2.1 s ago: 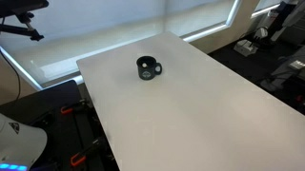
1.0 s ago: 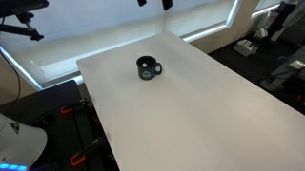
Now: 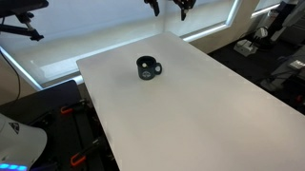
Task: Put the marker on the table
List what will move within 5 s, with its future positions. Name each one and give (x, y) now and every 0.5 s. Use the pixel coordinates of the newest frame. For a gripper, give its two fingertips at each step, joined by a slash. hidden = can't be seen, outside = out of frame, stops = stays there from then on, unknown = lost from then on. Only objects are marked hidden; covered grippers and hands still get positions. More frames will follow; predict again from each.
gripper: (183, 17)/(159, 14) (181, 33)/(159, 27) (175, 45)/(156, 37) (166, 48)/(149, 41) (164, 51)/(147, 45) (163, 54)/(147, 48) (161, 54)/(145, 49) (155, 49)/(139, 44) (149, 49)/(134, 44) (145, 51)/(129, 45) (145, 51)/(130, 45)

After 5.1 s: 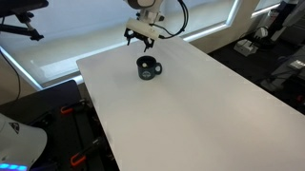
gripper: (145, 51)/(130, 45) (144, 51)/(129, 45) (138, 53)/(123, 46) (131, 57)/(116, 49) (138, 64)/(122, 58) (145, 62)/(128, 61) (147, 58)/(132, 60) (151, 64)/(136, 64) (152, 63)/(137, 64) (150, 62)/(139, 62) (153, 61)/(139, 60)

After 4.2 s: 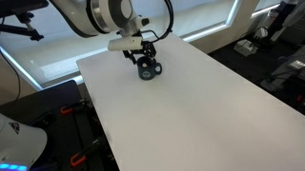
gripper: (152, 62)/(136, 63) (150, 62)/(141, 62) (154, 60)/(138, 59) (151, 60)/(136, 57) (152, 61)/(137, 57) (152, 61)/(137, 56) (152, 62)/(138, 56) (152, 64)/(139, 58) (152, 64)/(142, 59) (147, 62)/(146, 61) (149, 64)/(141, 59)

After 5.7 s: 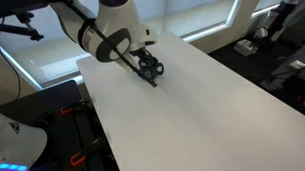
red and white marker: (146, 67) (146, 67) (145, 66) (144, 65) (144, 64) (143, 63) (140, 60) (142, 59) (146, 57) (150, 54) (150, 59)
gripper: (149, 65)/(136, 56) (147, 64)/(136, 56) (144, 62)/(140, 59) (144, 62)/(141, 59) (142, 60)/(139, 58) (139, 57)/(136, 55) (137, 52)/(133, 50) (136, 51)/(133, 50) (141, 50)/(138, 50) (144, 44)/(141, 45) (143, 51)/(140, 52)

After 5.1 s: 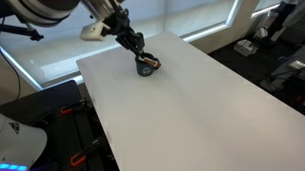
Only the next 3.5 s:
red and white marker: (150, 61) (152, 68) (149, 79) (147, 85) (144, 91) (142, 96) stops
gripper: (144, 55)/(140, 55) (148, 64)/(144, 63) (146, 76)/(142, 75) (139, 79)/(135, 78) (140, 83)/(136, 82) (143, 86)/(134, 84) stops

